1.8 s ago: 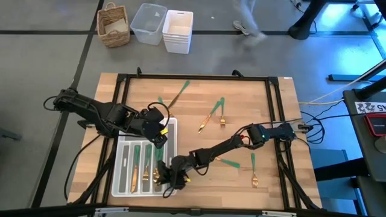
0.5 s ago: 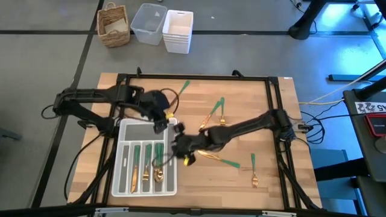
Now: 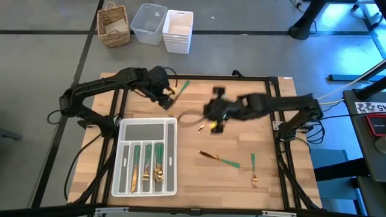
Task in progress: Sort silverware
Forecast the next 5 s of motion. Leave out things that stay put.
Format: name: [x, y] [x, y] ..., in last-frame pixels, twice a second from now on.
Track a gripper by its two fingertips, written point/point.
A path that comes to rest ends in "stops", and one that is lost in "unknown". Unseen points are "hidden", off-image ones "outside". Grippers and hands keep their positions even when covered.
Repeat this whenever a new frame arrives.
green-handled gold fork: [165, 107] [165, 107] [165, 107] [165, 107] [166, 107] [167, 104] [166, 98] [157, 110] [146, 144] [145, 161] [146, 162]
robot's left gripper: [166, 101]/[169, 104] [167, 107]/[171, 108] [165, 109]/[169, 109] [166, 110]/[170, 110] [167, 109]/[167, 109] [169, 108]/[170, 108] [170, 100]/[170, 100] [157, 113]/[157, 113] [143, 152]/[143, 152] [147, 165]/[147, 165] [150, 165]/[150, 165]
robot's right gripper: [203, 111]/[203, 106] [229, 67]/[230, 63] [236, 55]/[238, 51] [235, 56]/[236, 52] [235, 56]/[236, 53] [235, 56]/[236, 53] [235, 56]/[236, 53] [231, 61]/[232, 58] [225, 67]/[226, 63] [214, 86]/[214, 82] [213, 102]/[212, 98]

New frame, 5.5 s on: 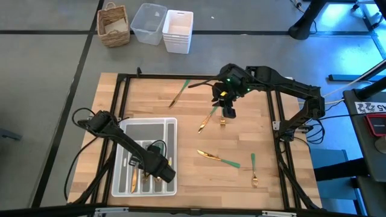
green-handled gold fork: [223, 112] [223, 112] [223, 112] [223, 112] [223, 112] [223, 112] [223, 112] [223, 112] [218, 113] [204, 116] [191, 120]
robot's left gripper: [146, 165]/[150, 166] [157, 155]/[160, 156] [182, 110]/[184, 111] [190, 95]/[190, 95] [170, 97]/[170, 97] [170, 96]/[170, 97] [170, 96]/[170, 97] [170, 96]/[170, 97] [170, 96]/[170, 97] [164, 94]/[164, 94] [146, 90]/[146, 90]
robot's right gripper: [213, 106]/[212, 102] [216, 105]/[216, 101] [230, 83]/[231, 79] [236, 90]/[238, 88] [225, 105]/[227, 105] [220, 113]/[223, 113] [219, 113]/[222, 113] [221, 114]/[224, 114] [223, 116]/[223, 115] [218, 116]/[218, 116] [191, 123]/[191, 123]

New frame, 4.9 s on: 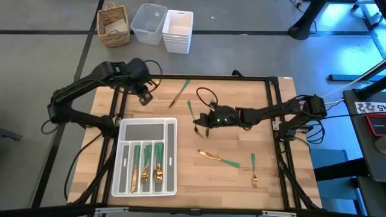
green-handled gold fork: [194, 118] [179, 125] [177, 105] [179, 107] [182, 106] [184, 105] [183, 105] [182, 104] [177, 101] [145, 116] [142, 148]
robot's left gripper: [148, 91]/[148, 91] [145, 95]/[145, 95] [158, 97]/[158, 97] [171, 96]/[171, 96] [169, 95]/[171, 98] [176, 87]/[179, 90] [180, 87]/[183, 90] [184, 88]/[184, 88] [179, 88]/[179, 88] [153, 111]/[153, 111] [148, 136]/[148, 136]
robot's right gripper: [194, 122]/[194, 122] [179, 128]/[179, 128] [176, 109]/[176, 109] [178, 109]/[178, 109] [182, 108]/[182, 108] [183, 105]/[184, 105] [181, 103]/[181, 103] [181, 104]/[181, 104] [177, 108]/[178, 107] [179, 107]/[182, 105] [186, 98]/[189, 95]

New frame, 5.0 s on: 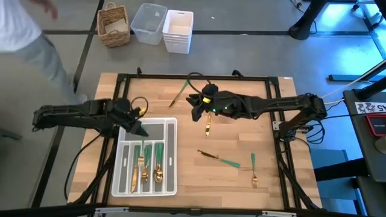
green-handled gold fork: [142, 148] [143, 155] [145, 163] [145, 167] stops
robot's left gripper: [148, 136]/[148, 136] [149, 146]/[149, 146] [150, 156]/[150, 156] [150, 156]/[151, 156] [146, 158]/[148, 158] [152, 149]/[153, 149] [150, 152]/[152, 152] [152, 145]/[152, 145] [155, 128]/[154, 129] [158, 128]/[158, 129] [158, 128]/[158, 129]
robot's right gripper: [186, 98]/[189, 95] [188, 91]/[191, 89] [190, 93]/[193, 90] [189, 94]/[192, 92] [190, 96]/[192, 94] [190, 98]/[193, 95] [190, 98]/[193, 95] [188, 107]/[190, 104] [210, 142]/[212, 139] [239, 157]/[243, 156] [249, 175]/[253, 174]

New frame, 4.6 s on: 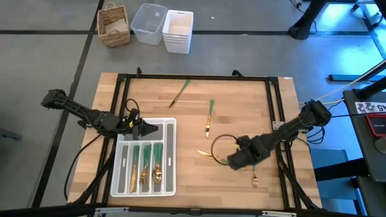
green-handled gold fork: [254, 171] hidden hidden hidden hidden [212, 149] [196, 128] [190, 120] [190, 122] stops
robot's left gripper: [158, 128]/[158, 129] [158, 128]/[158, 129] [158, 128]/[158, 129] [158, 128]/[158, 129] [158, 128]/[158, 129] [160, 127]/[160, 128] [165, 121]/[164, 123] [171, 112]/[170, 115] [190, 114]/[188, 118] [191, 115]/[189, 118] [192, 117]/[191, 117]
robot's right gripper: [242, 161]/[246, 160] [251, 175]/[255, 174] [253, 176]/[257, 175] [253, 177]/[255, 176] [243, 174]/[244, 174] [210, 152]/[210, 152] [187, 130]/[187, 130] [187, 124]/[187, 124] stops

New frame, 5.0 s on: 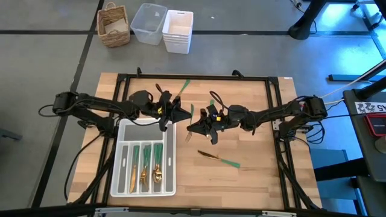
green-handled gold fork: [191, 123] [191, 121] [183, 150] [171, 147] [171, 147] [171, 147] [171, 147] [171, 149] [172, 151] [172, 153] [175, 147]
robot's left gripper: [192, 117]/[191, 117] [193, 116]/[193, 116] [191, 115]/[191, 115] [191, 117]/[191, 117] [180, 134]/[179, 135] [174, 125]/[174, 128] [172, 128]/[172, 132] [171, 132]/[171, 135] [171, 135]/[171, 135] [172, 137]/[172, 137] [175, 133]/[175, 133]
robot's right gripper: [187, 127]/[187, 127] [187, 125]/[187, 125] [187, 126]/[186, 123] [188, 129]/[187, 126] [190, 131]/[190, 128] [203, 112]/[203, 109] [212, 100]/[212, 97] [214, 102]/[214, 99] [214, 102]/[214, 99] [214, 102]/[214, 99] [211, 109]/[211, 106]

